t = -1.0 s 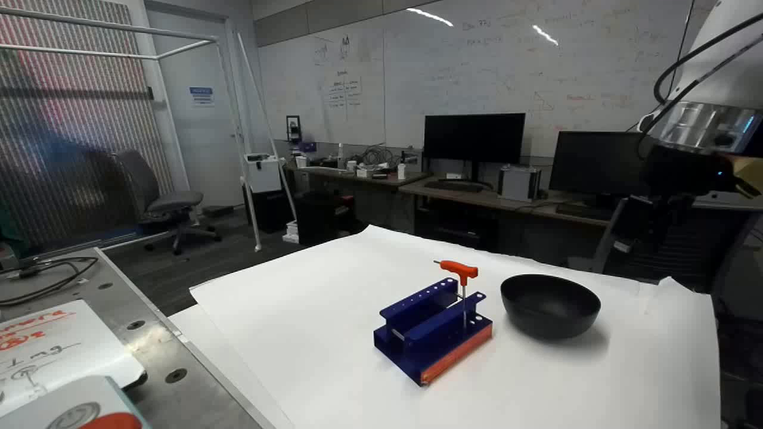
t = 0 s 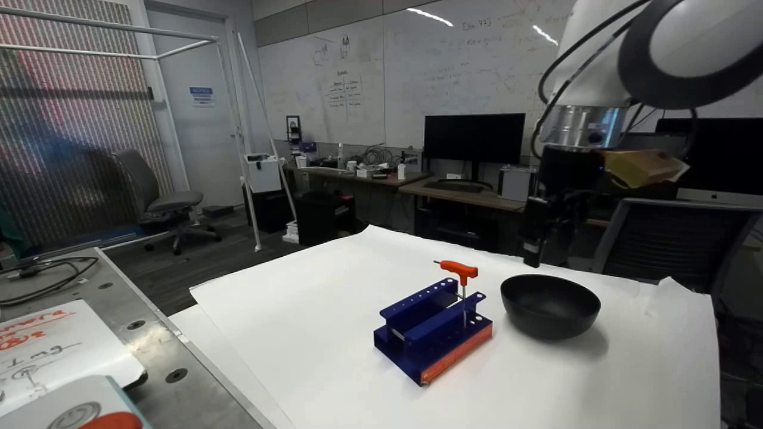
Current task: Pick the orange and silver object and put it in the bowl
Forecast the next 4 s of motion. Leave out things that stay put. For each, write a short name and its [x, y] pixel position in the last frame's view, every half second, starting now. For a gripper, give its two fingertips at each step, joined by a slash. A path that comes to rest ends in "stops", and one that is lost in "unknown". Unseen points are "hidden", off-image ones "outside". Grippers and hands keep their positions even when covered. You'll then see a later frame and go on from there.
orange and silver T-handle hex key: [460, 288] [460, 288] [460, 288] [467, 284] [492, 250] [519, 221] [527, 270] [512, 287] [515, 287]
gripper: [562, 250]/[534, 266] [496, 260]/[462, 276] [479, 271]/[455, 285] [472, 272]/[464, 277] [481, 219]/[472, 222] [521, 205]/[511, 209] [547, 275]/[535, 282] [538, 286]/[503, 302] [511, 257]/[468, 265]

